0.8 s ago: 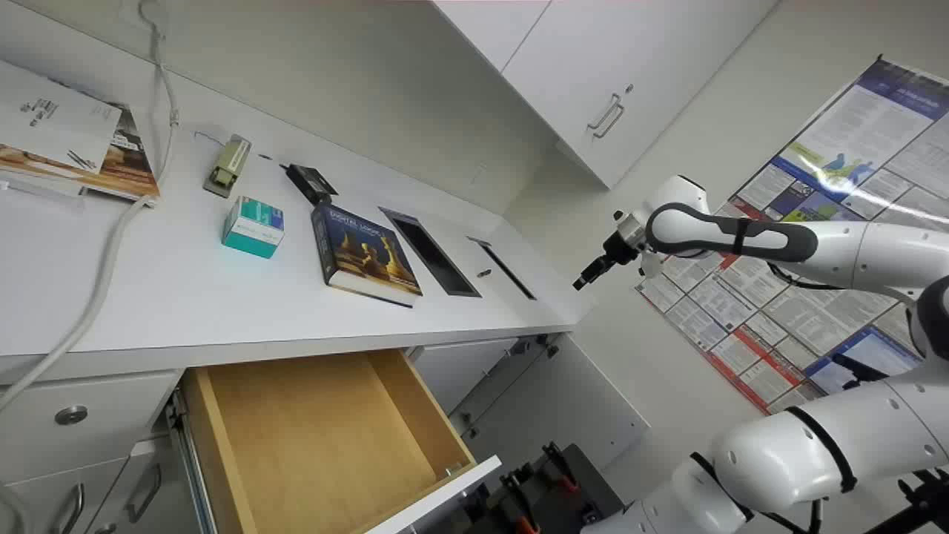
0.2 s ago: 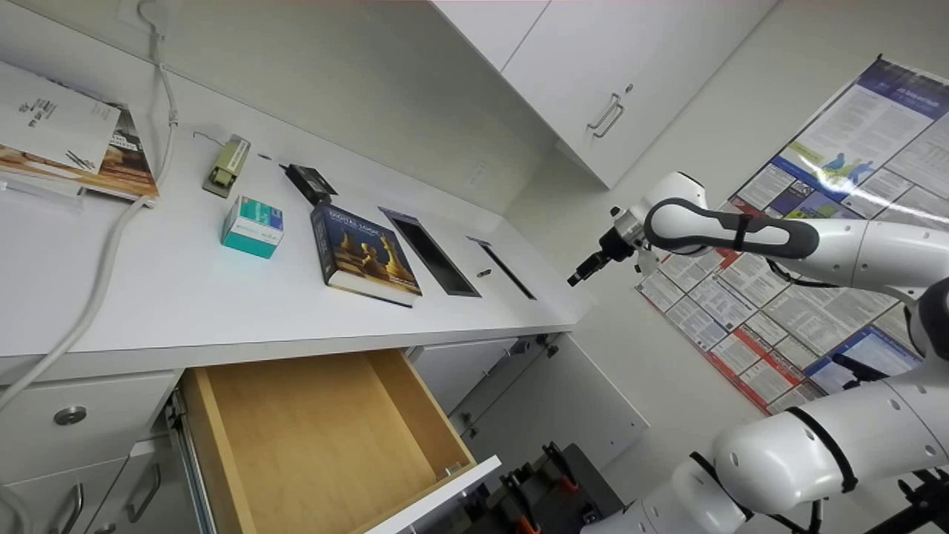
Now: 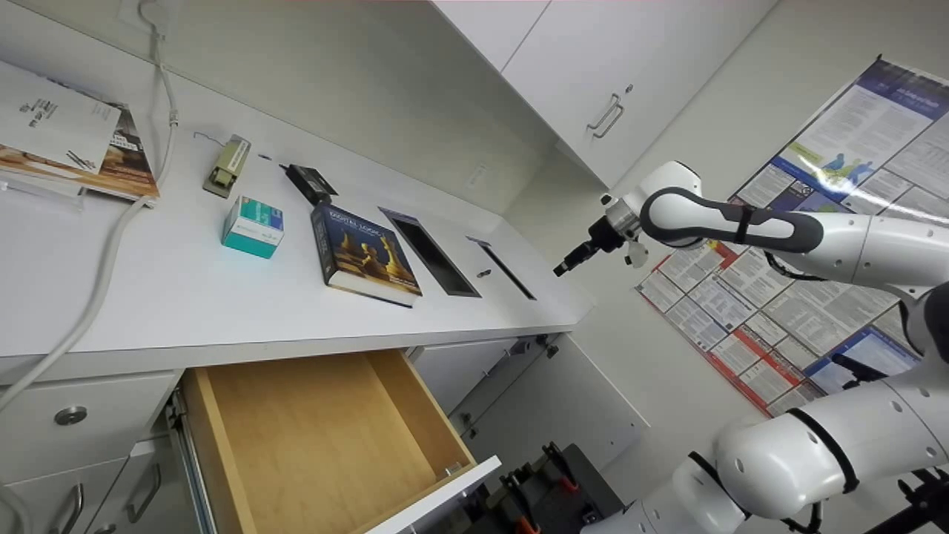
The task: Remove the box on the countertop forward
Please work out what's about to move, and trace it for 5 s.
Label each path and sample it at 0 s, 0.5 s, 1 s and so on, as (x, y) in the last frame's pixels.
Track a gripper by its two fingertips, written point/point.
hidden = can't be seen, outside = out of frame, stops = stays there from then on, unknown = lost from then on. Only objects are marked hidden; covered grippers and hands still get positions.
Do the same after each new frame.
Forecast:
gripper: (566, 267)/(556, 273) (521, 228)/(513, 233) (491, 218)/(481, 223) (476, 214)/(459, 209) (414, 196)/(385, 177) (374, 194)/(337, 175) (364, 202)/(333, 186) (321, 198)/(311, 193) (280, 191)/(280, 191) (255, 187)/(254, 186) (246, 191)/(245, 190)

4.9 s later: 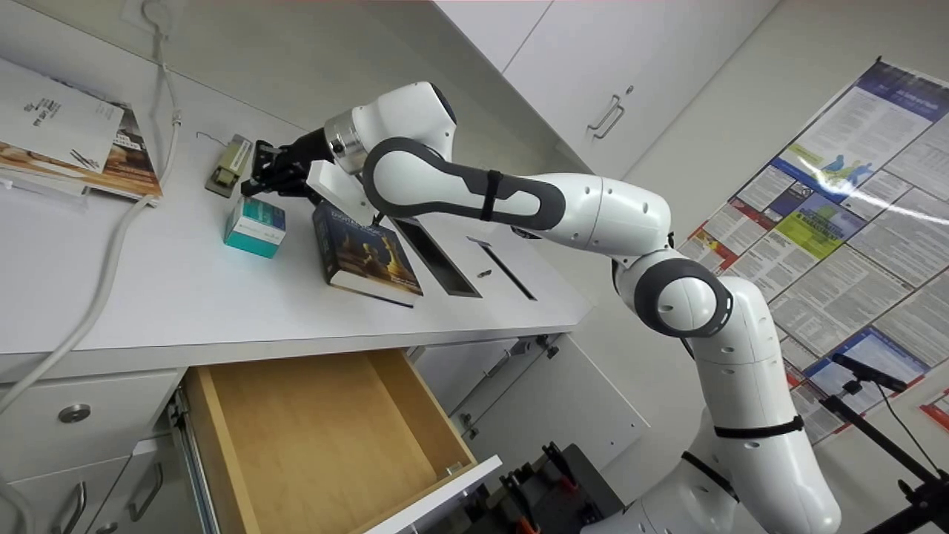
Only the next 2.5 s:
teal and white box: (254, 227) (256, 227) (260, 230) (271, 248) (275, 263) (278, 277)
gripper: (246, 189)/(245, 189) (251, 201)/(251, 201) (256, 205)/(256, 205) (266, 222)/(266, 222) (267, 248)/(267, 248) (270, 258)/(269, 258)

